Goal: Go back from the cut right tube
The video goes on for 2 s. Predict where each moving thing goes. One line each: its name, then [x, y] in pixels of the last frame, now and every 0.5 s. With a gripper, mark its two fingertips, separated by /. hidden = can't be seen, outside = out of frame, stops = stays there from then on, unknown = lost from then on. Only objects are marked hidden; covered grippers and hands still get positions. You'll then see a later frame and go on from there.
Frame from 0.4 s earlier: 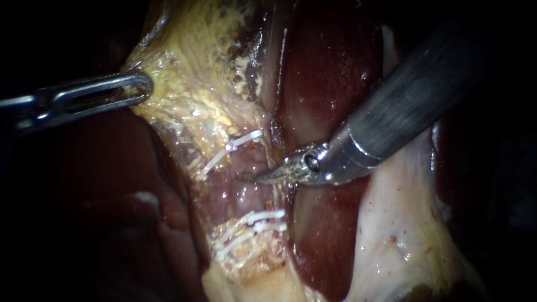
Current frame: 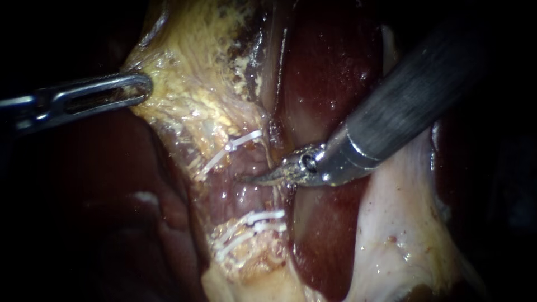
yellowish gallbladder: [206, 77] [206, 77] [206, 77] [206, 77] [225, 80]
left gripper: [152, 81]/[151, 91] [152, 81]/[151, 91] [151, 81]/[150, 91] [151, 81]/[150, 91] [191, 86]/[190, 96]
right gripper: [237, 178]/[243, 181] [244, 174]/[232, 192] [253, 174]/[251, 210] [301, 145]/[307, 188] [316, 139]/[325, 184]

